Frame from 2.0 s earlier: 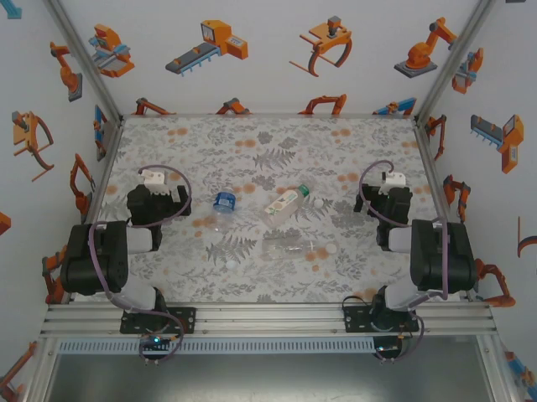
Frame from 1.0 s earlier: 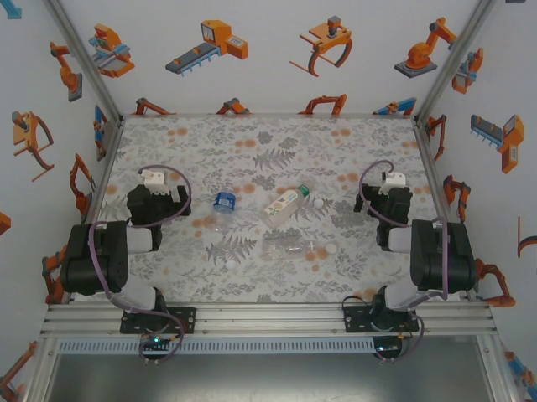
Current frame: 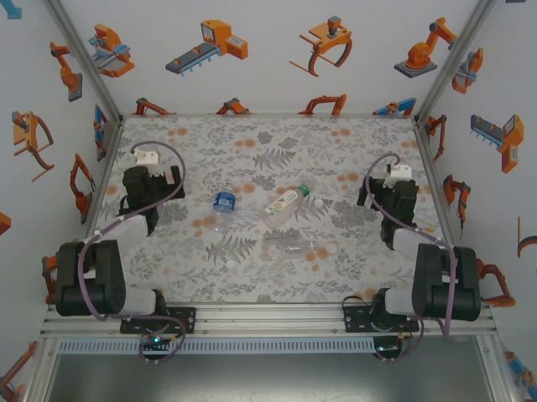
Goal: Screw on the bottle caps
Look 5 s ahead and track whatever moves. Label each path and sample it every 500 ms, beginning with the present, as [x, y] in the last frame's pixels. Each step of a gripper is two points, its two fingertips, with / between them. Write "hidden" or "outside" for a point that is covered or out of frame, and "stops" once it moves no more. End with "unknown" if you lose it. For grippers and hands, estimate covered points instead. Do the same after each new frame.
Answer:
clear bottle with green neck label: [286, 206] [286, 206] [286, 206] [286, 206] [286, 206] [285, 205] [278, 174] [284, 147] [294, 152] stops
robot's left gripper: [152, 173]/[180, 171] [194, 162]/[221, 162] [262, 172]/[286, 179] [274, 193]/[296, 202] [274, 202]/[291, 211] [279, 204]/[291, 213] [272, 181]/[285, 187] [280, 155]/[288, 165] [292, 160]/[293, 174] [296, 158]/[296, 178] [303, 159]/[303, 178]
robot's right gripper: [365, 179]/[394, 182] [360, 177]/[387, 180] [356, 178]/[381, 183] [347, 179]/[371, 182] [347, 182]/[370, 185] [348, 181]/[369, 186] [332, 169]/[350, 170] [309, 145]/[321, 133] [290, 132]/[295, 115] [288, 135]/[290, 122] [287, 137]/[289, 124]

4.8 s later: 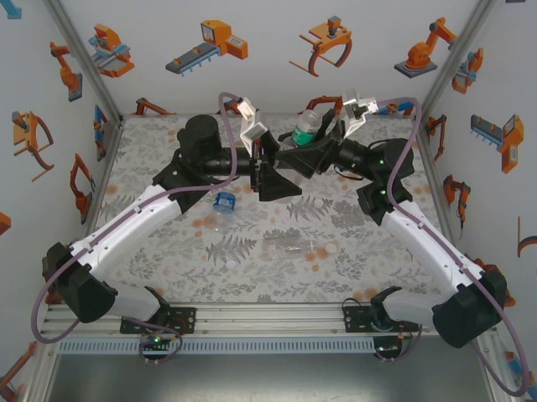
clear bottle with green neck label: [294, 155] [292, 157] [280, 152] [254, 147] [241, 156] [238, 166] [234, 166] [235, 166] [233, 165] [229, 165] [227, 166]
large translucent bottle cap: [331, 249] [331, 249] [331, 249] [331, 249] [331, 249] [331, 249] [331, 249] [331, 249] [324, 231] [299, 216] [278, 214]
robot's left gripper: [300, 156]/[300, 176] [303, 162]/[304, 177] [297, 162]/[298, 177] [255, 149]/[260, 164] [247, 162]/[252, 175] [237, 169]/[246, 181] [233, 168]/[243, 180] [234, 169]/[244, 181] [233, 169]/[243, 180] [226, 166]/[238, 178] [226, 167]/[237, 179]
robot's right gripper: [287, 137]/[289, 124] [286, 137]/[288, 124] [287, 141]/[290, 122] [299, 147]/[313, 134] [311, 184]/[328, 182] [325, 216]/[341, 217] [325, 235]/[341, 237] [325, 234]/[338, 235] [322, 221]/[335, 222] [294, 194]/[306, 194] [270, 205]/[281, 203]

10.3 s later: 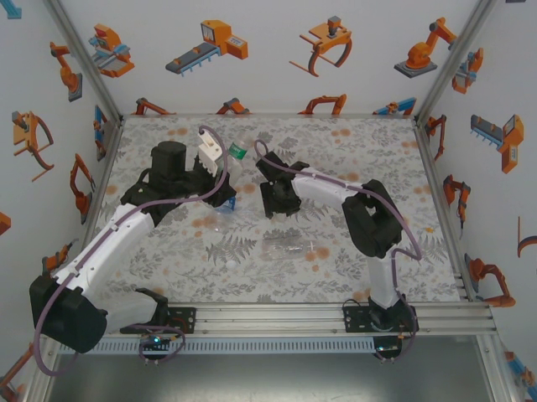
clear bottle with green neck label: [228, 166] [229, 166] [230, 166] [230, 166] [218, 160] [209, 157] [209, 157] [209, 157] [209, 157] [209, 157] [222, 165]
large translucent bottle cap: [277, 216] [277, 214] [276, 212] [277, 211] [277, 211] [277, 211] [277, 211] [277, 211] [276, 212] [276, 212] [283, 200]
robot's left gripper: [228, 169]/[239, 180] [228, 169]/[239, 180] [228, 169]/[239, 180] [229, 170]/[240, 181] [214, 161]/[228, 171] [208, 158]/[223, 168] [208, 158]/[223, 168] [208, 158]/[223, 168] [208, 158]/[223, 168] [208, 158]/[223, 168] [223, 166]/[235, 178]
robot's right gripper: [269, 205]/[283, 203] [272, 207]/[282, 206] [269, 198]/[275, 200] [289, 197]/[301, 200] [267, 192]/[283, 190] [265, 200]/[280, 197] [266, 201]/[280, 198] [267, 201]/[280, 199] [268, 201]/[280, 199] [268, 200]/[279, 199] [276, 185]/[288, 183]

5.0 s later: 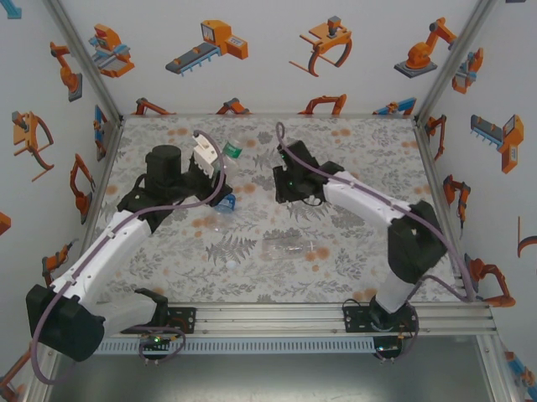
clear bottle with green neck label: [222, 165] [237, 184] [244, 202] [244, 214] [245, 216] [244, 219] [244, 215] [244, 207] [248, 204] [250, 206] [249, 211]
large translucent bottle cap: [283, 200] [296, 188] [305, 193] [301, 209] [290, 214] [288, 217] [286, 211] [284, 201] [284, 199] [290, 202] [291, 208]
robot's left gripper: [223, 166]/[235, 178] [250, 186]/[255, 204] [255, 196]/[256, 217] [257, 208]/[256, 228] [257, 209]/[256, 230] [256, 212]/[254, 232] [255, 213]/[253, 233] [252, 200]/[253, 220] [254, 198]/[255, 217] [262, 199]/[262, 219] [261, 206]/[260, 226]
robot's right gripper: [276, 186]/[288, 184] [286, 172]/[296, 163] [299, 198]/[303, 181] [293, 216]/[293, 197] [285, 222]/[284, 203] [282, 225]/[280, 207] [279, 221]/[278, 202] [281, 184]/[289, 182] [285, 175]/[295, 185] [293, 167]/[307, 159] [289, 210]/[291, 184]

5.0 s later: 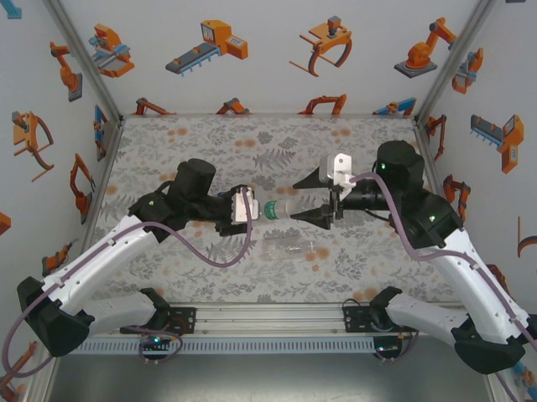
clear bottle with green neck label: [249, 211] [250, 209] [250, 208] [250, 207] [251, 209] [252, 210] [253, 211] [252, 211] [254, 205] [262, 192] [270, 183]
large translucent bottle cap: [291, 208] [290, 205] [289, 202] [289, 202] [291, 204] [292, 205] [293, 206] [292, 206] [292, 197] [296, 178] [299, 163]
robot's left gripper: [261, 206]/[260, 226] [260, 208]/[260, 228] [258, 205]/[258, 225] [256, 200]/[258, 219] [263, 201]/[264, 220] [264, 203]/[264, 223] [264, 206]/[263, 226] [263, 207]/[262, 227] [260, 200]/[262, 219] [274, 185]/[279, 203] [278, 178]/[286, 193]
robot's right gripper: [290, 209]/[291, 183] [285, 214]/[285, 196] [283, 199]/[288, 187] [291, 181]/[297, 187] [296, 164]/[308, 165] [293, 206]/[296, 180] [289, 214]/[289, 190] [287, 210]/[288, 193] [289, 181]/[297, 177] [295, 151]/[308, 153] [291, 142]/[302, 144]

